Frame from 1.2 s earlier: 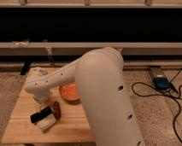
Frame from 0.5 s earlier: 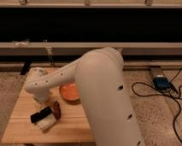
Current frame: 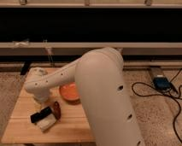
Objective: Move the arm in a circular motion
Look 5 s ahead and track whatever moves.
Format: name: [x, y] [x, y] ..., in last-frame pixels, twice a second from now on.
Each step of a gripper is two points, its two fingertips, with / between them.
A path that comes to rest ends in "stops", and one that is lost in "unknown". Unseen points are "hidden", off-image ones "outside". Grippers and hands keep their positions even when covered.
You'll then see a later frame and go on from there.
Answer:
robot's right gripper: [38, 112]/[49, 95] [38, 112]/[49, 95] [38, 112]/[49, 95] [38, 112]/[49, 95] [31, 116]/[43, 96] [28, 133]/[40, 108] [42, 144]/[57, 118] [65, 144]/[81, 122] [88, 131]/[105, 114] [98, 116]/[114, 101] [102, 101]/[117, 88]

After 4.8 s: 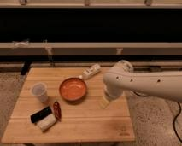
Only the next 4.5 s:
robot's right gripper: [102, 107]/[117, 93] [97, 94]/[111, 81] [84, 84]/[97, 71] [67, 80]/[79, 66] [50, 86]/[59, 69] [31, 100]/[36, 79] [16, 120]/[21, 95] [27, 136]/[33, 109] [45, 143]/[54, 115] [63, 135]/[75, 111]

